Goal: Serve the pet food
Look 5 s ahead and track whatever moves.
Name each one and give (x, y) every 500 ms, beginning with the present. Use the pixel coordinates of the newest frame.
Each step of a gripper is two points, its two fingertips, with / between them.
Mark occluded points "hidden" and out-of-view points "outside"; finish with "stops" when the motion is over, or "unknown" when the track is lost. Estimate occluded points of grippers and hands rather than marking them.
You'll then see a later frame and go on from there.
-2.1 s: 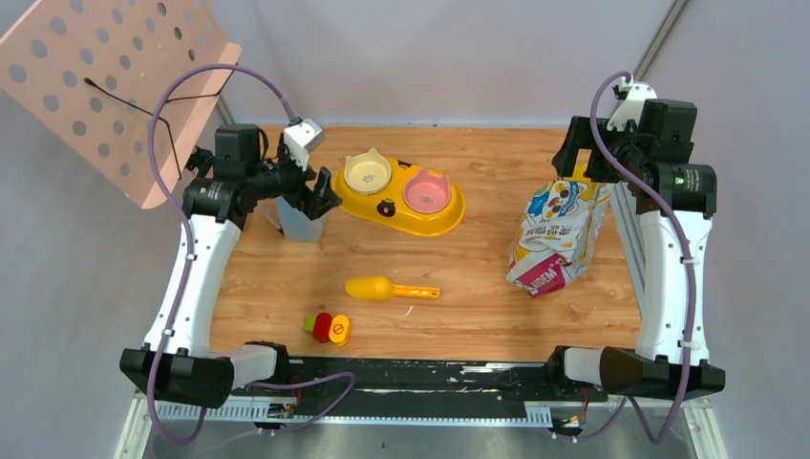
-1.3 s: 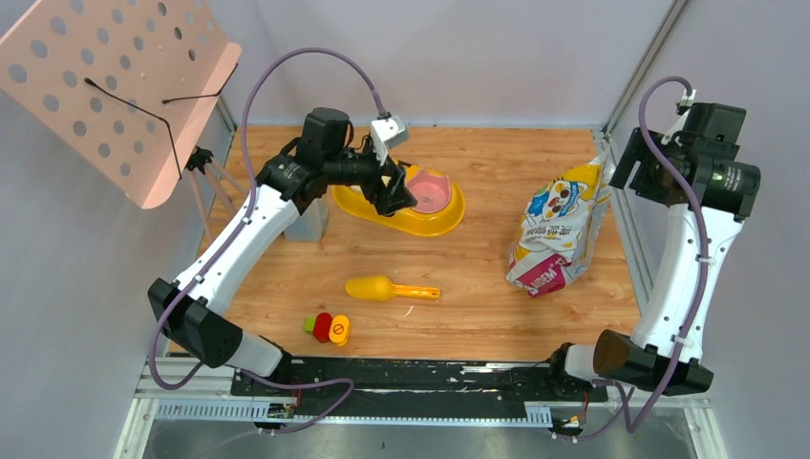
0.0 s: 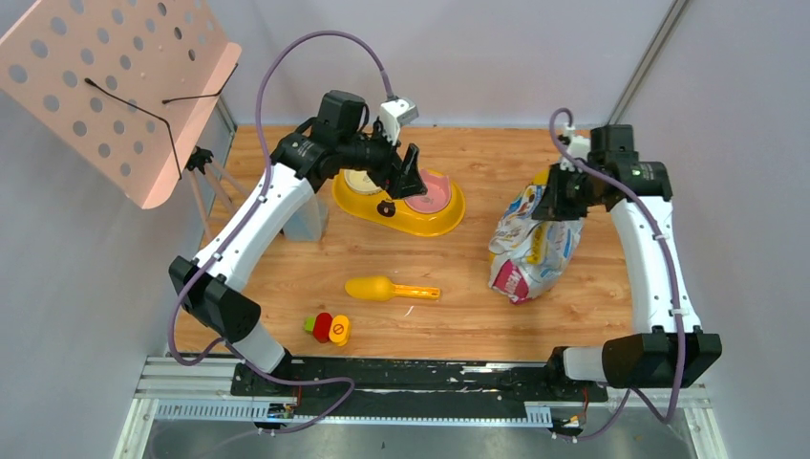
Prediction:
pet food bag: (535, 240) (499, 259) stops
robot's left gripper: (408, 171)/(427, 190) (427, 163)/(444, 177) (499, 152)/(517, 173) (523, 198)/(536, 214) (524, 210)/(529, 218) (527, 218)/(527, 218) (527, 218)/(527, 218) (527, 218)/(527, 218) (524, 207)/(533, 224) (531, 207)/(541, 221) (537, 217)/(537, 217)
robot's right gripper: (534, 216)/(535, 216) (510, 211)/(533, 215) (555, 189)/(576, 198) (540, 218)/(556, 227) (538, 212)/(551, 221) (530, 212)/(541, 222) (530, 215)/(536, 222) (537, 225)/(542, 230) stops

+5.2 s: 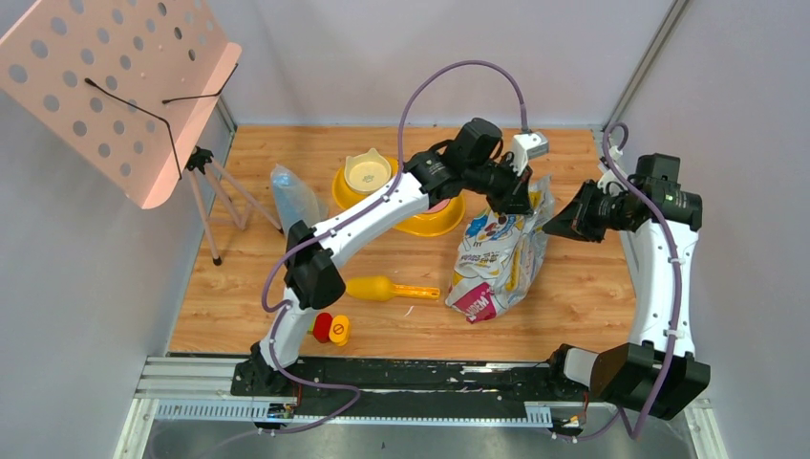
robot's left gripper: (531, 211)/(531, 211) (525, 208)/(525, 208) (526, 214)/(526, 214) (519, 211)/(519, 211) (508, 204)/(513, 210) (501, 202)/(506, 209) (503, 209)/(510, 218) (475, 206)/(490, 221) (485, 160)/(508, 175) (516, 185)/(530, 195) (517, 199)/(522, 203)
robot's right gripper: (544, 228)/(545, 228) (534, 197)/(547, 212) (529, 191)/(542, 208) (517, 192)/(520, 195) (512, 185)/(513, 186) (508, 183)/(509, 184) (507, 180)/(508, 181) (510, 178)/(511, 179) (527, 149)/(541, 159) (523, 187)/(534, 194) (518, 197)/(525, 201)

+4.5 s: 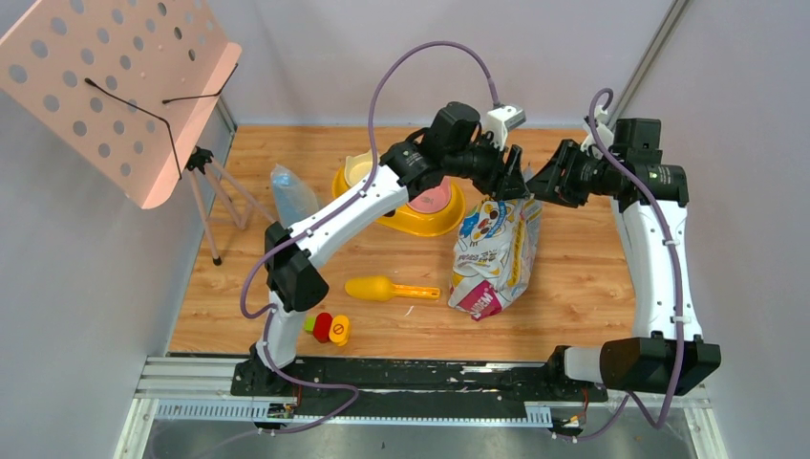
robot's left gripper: (517, 186)/(530, 195) (517, 200)/(521, 203) (517, 202)/(519, 204) (513, 201)/(522, 209) (514, 208)/(517, 210) (516, 211)/(516, 211) stops
robot's right gripper: (523, 188)/(534, 194) (518, 197)/(525, 201) (516, 203)/(522, 206) (518, 201)/(535, 208) (518, 200)/(533, 206) (515, 206)/(526, 212) (516, 209)/(524, 214) (519, 209)/(525, 214) (522, 200)/(528, 206) (527, 203)/(533, 205) (532, 206)/(536, 207)

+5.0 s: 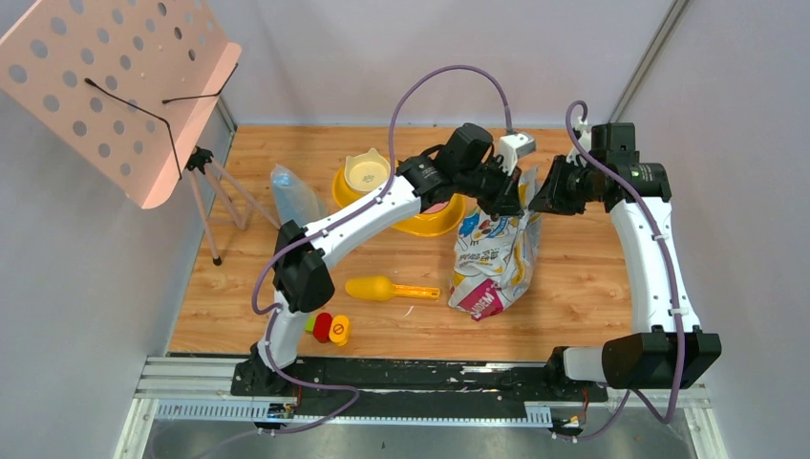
robot's right gripper: (532, 206)/(536, 207) (529, 204)/(533, 205) (527, 204)/(531, 206) (529, 209)/(533, 211) (531, 208)/(535, 210) (535, 208)/(539, 210) (536, 208)/(540, 210) (536, 209)/(540, 211) (541, 195)/(545, 196) (535, 190)/(538, 192) (528, 183)/(538, 188)

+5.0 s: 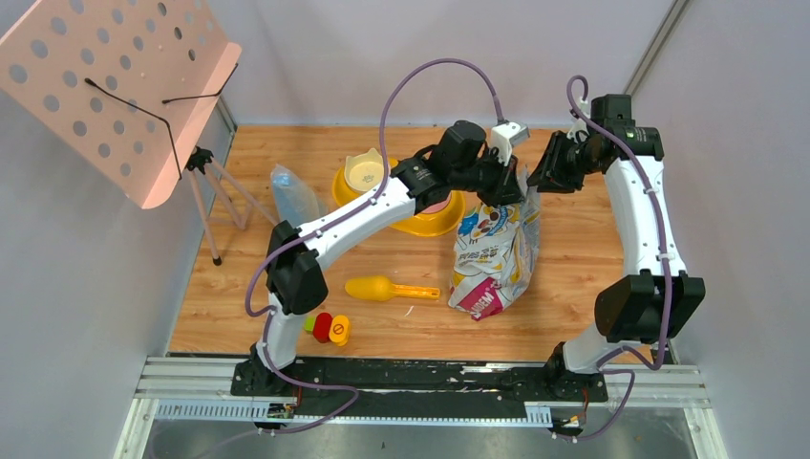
robot's left gripper: (526, 201)/(526, 201) (526, 201)/(526, 201) (524, 200)/(524, 200) (500, 177)/(504, 185) (529, 158)/(542, 183) (522, 204)/(534, 217) (532, 214)/(532, 214) (512, 200)/(512, 200) (466, 150)/(466, 150) (492, 170)/(511, 186) (508, 196)/(524, 210)
robot's right gripper: (528, 183)/(537, 188) (524, 203)/(532, 207) (528, 189)/(530, 190) (537, 192)/(538, 193) (531, 191)/(532, 192) (532, 191)/(533, 191) (532, 191)/(533, 192) (537, 194)/(538, 195) (553, 197)/(555, 197) (535, 199)/(555, 203) (539, 212)/(556, 215)

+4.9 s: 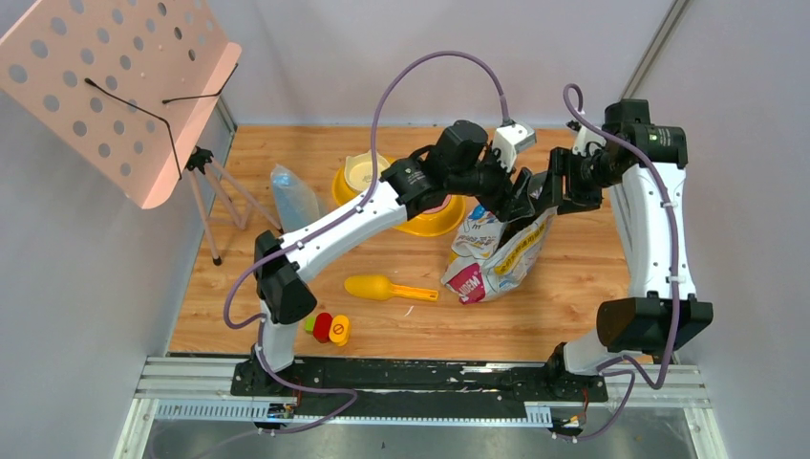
pet food bag: (500, 241) (520, 229) (532, 221) (533, 219) (533, 220) (533, 221) (535, 216) (552, 193) (556, 207) stops
robot's left gripper: (515, 191)/(532, 209) (509, 200)/(509, 200) (500, 173)/(500, 173) (517, 148)/(536, 162) (520, 153)/(541, 168) (535, 157)/(559, 171) (525, 180)/(525, 180) (500, 155)/(500, 155) (509, 139)/(516, 144) (494, 136)/(515, 152) (413, 214)/(421, 253)
robot's right gripper: (538, 207)/(557, 211) (549, 214)/(551, 214) (592, 181)/(594, 181) (558, 171)/(573, 171) (571, 171)/(580, 170) (567, 180)/(588, 179) (588, 189)/(589, 189) (604, 157)/(606, 156) (589, 151)/(608, 150) (587, 142)/(617, 142) (555, 135)/(596, 127)

